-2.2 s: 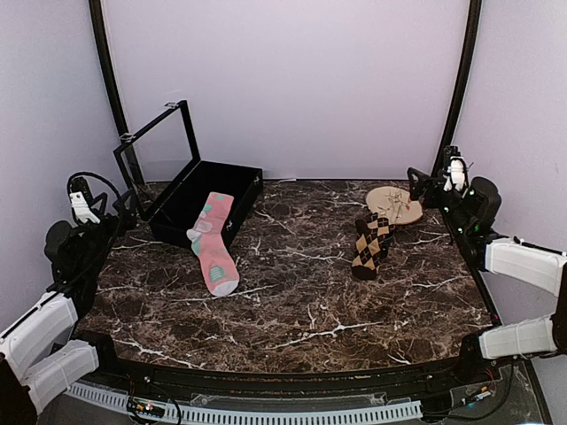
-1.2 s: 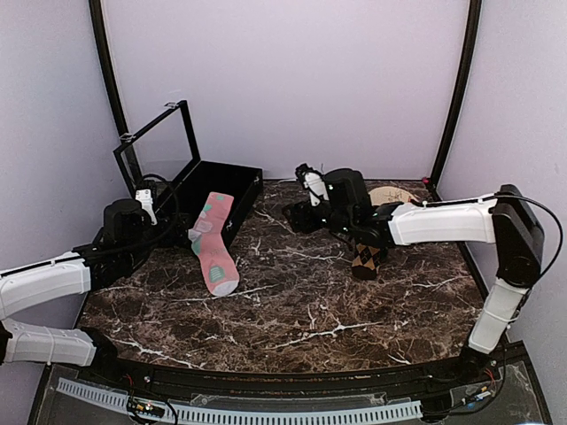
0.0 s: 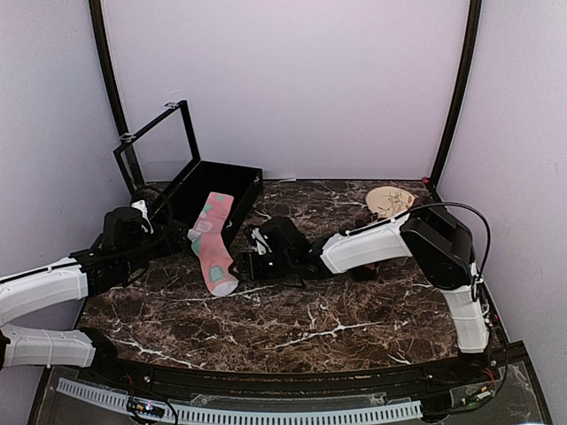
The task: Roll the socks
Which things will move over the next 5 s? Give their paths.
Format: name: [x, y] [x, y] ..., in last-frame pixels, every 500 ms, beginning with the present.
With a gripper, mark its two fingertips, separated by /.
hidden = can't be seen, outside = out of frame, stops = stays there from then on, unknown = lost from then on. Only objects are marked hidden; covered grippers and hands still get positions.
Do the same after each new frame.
pink and mint sock: [214, 244] [214, 244] [213, 244] [212, 245] [212, 244] [224, 255] [250, 283] [278, 305] [284, 307] [282, 305] [280, 292]
robot's left gripper: [159, 235]/[187, 227] [160, 236]/[188, 228] [159, 235]/[187, 227] [159, 235]/[187, 227] [159, 236]/[187, 228] [164, 235]/[192, 228] [194, 242]/[222, 242] [231, 250]/[257, 256] [256, 259]/[274, 266] [281, 255]/[282, 255] [278, 266]/[278, 266]
robot's right gripper: [229, 271]/[252, 269] [223, 269]/[243, 272] [222, 276]/[241, 280] [223, 279]/[231, 282] [228, 277]/[229, 277] [241, 288]/[242, 288] [286, 326]/[286, 326] [312, 337]/[312, 338] [307, 334]/[307, 334] [305, 330]/[305, 330] [301, 307]/[301, 308]

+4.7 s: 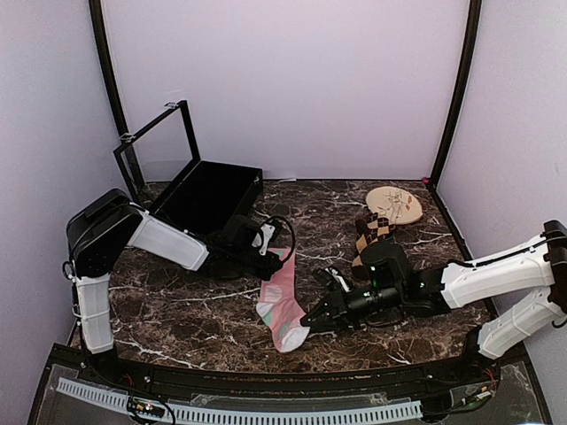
pink and mint sock: [282, 304] [279, 284] [276, 285] [275, 287] [270, 281] [266, 278] [263, 278] [261, 276] [257, 274] [260, 276] [261, 276]
robot's left gripper: [281, 264]/[281, 265] [277, 266]/[277, 266] [270, 268]/[270, 268] [260, 272]/[261, 272] [253, 277]/[253, 277] [240, 254]/[241, 254] [227, 270]/[228, 270] stops
robot's right gripper: [302, 323]/[303, 323] [298, 290]/[299, 290] [285, 264]/[285, 265] [281, 264]/[281, 265] [270, 255]/[270, 255] [267, 256]/[267, 256] [264, 254]/[264, 255] [256, 253]/[256, 253] [244, 252]/[244, 252] [250, 253]/[250, 254] [252, 256]/[252, 256]

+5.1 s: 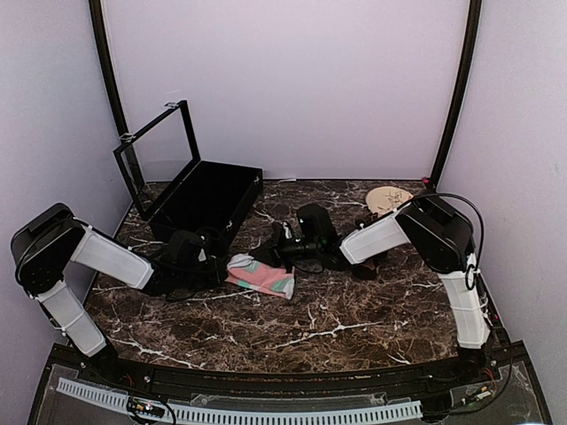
pink and mint sock: [261, 275] [259, 273] [258, 273] [257, 272] [257, 272] [263, 274] [269, 276] [268, 276] [269, 278] [272, 281] [273, 281]
robot's left gripper: [225, 274]/[226, 274] [226, 274]/[226, 274] [226, 274]/[227, 274] [219, 272]/[219, 272] [228, 253]/[228, 253] [240, 265]/[240, 265] [241, 270]/[241, 270] [240, 268]/[240, 268] [247, 262]/[247, 262] [261, 257]/[261, 257] [263, 258]/[263, 258]
robot's right gripper: [251, 255]/[251, 255] [247, 253]/[247, 253] [241, 253]/[248, 263] [239, 253]/[249, 264] [240, 253]/[249, 263] [242, 253]/[251, 264] [246, 255]/[256, 265] [260, 263]/[272, 271] [269, 280]/[281, 286] [264, 296]/[276, 300] [263, 296]/[274, 299]

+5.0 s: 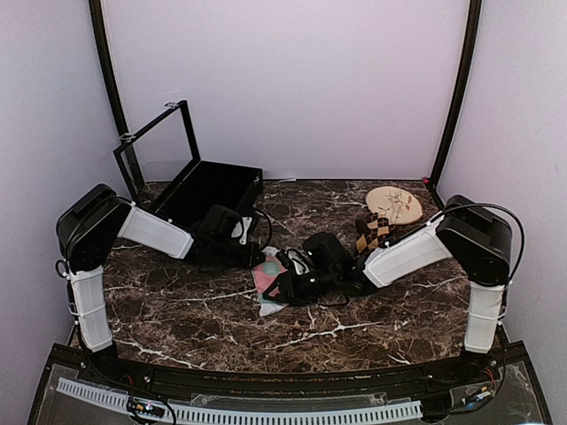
robot's left gripper: [263, 258]/[263, 258] [267, 259]/[267, 259] [269, 259]/[269, 259] [270, 259]/[271, 259] [274, 260]/[274, 261] [274, 263]/[274, 263] [275, 264]/[275, 265] [273, 267]/[273, 267] [272, 267]/[273, 267] [269, 264]/[272, 265] [259, 252]/[263, 254]
robot's right gripper: [263, 297]/[275, 299] [254, 292]/[262, 295] [254, 306]/[262, 310] [258, 303]/[269, 304] [277, 297]/[291, 283] [281, 317]/[289, 292] [284, 324]/[287, 298] [281, 316]/[281, 305] [280, 315]/[281, 310] stops

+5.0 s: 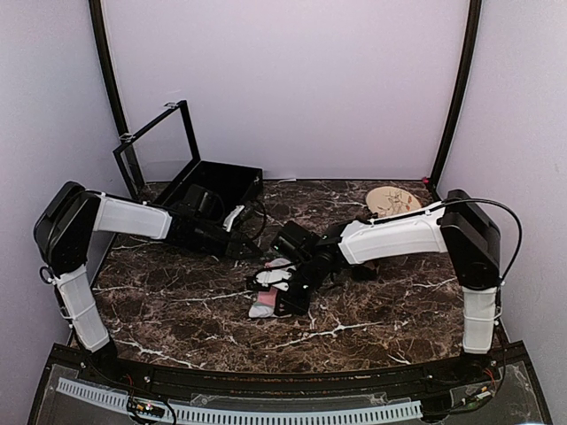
robot's left gripper: [257, 254]/[262, 255] [244, 266]/[249, 269] [237, 289]/[244, 295] [254, 299]/[260, 311] [264, 304]/[270, 320] [262, 304]/[268, 320] [263, 308]/[267, 319] [265, 311]/[267, 319] [269, 315]/[269, 316] [266, 315]/[267, 316] [262, 316]/[263, 318]
robot's right gripper: [277, 314]/[278, 312] [277, 315]/[278, 314] [278, 316]/[278, 315] [277, 316]/[278, 315] [278, 317]/[278, 316] [279, 317]/[280, 316] [280, 317]/[281, 317] [281, 318]/[281, 317] [281, 319]/[282, 317] [280, 319]/[283, 314] [282, 308]/[285, 303]

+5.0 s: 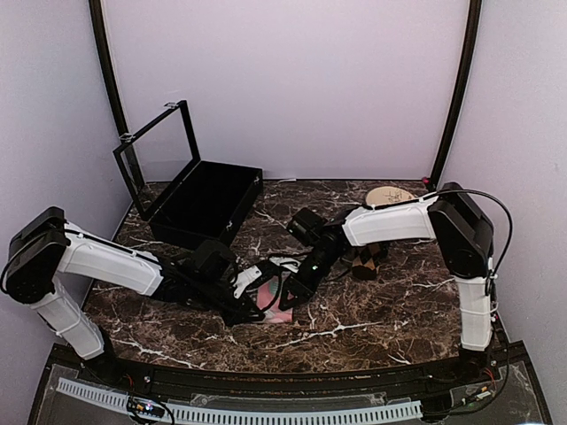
pink and mint sock: [276, 298] [276, 298] [276, 298] [276, 298] [276, 298] [276, 298] [276, 297] [275, 295] [272, 292] [268, 287] [267, 286]
robot's left gripper: [262, 316]/[263, 317] [265, 320]/[266, 321] [266, 318]/[266, 319] [263, 317]/[264, 317] [264, 316]/[265, 316] [265, 318]/[265, 318] [265, 319]/[265, 319] [264, 318]/[264, 317] [262, 316]/[263, 315] [255, 307]/[259, 305] [246, 287]/[252, 285]
robot's right gripper: [281, 308]/[285, 304] [293, 303]/[297, 297] [293, 311]/[298, 301] [288, 320]/[292, 305] [277, 334]/[278, 317] [280, 334]/[280, 318] [280, 332]/[279, 319] [278, 327]/[278, 316] [276, 321]/[276, 313] [274, 314]/[274, 310] [273, 313]/[274, 311]

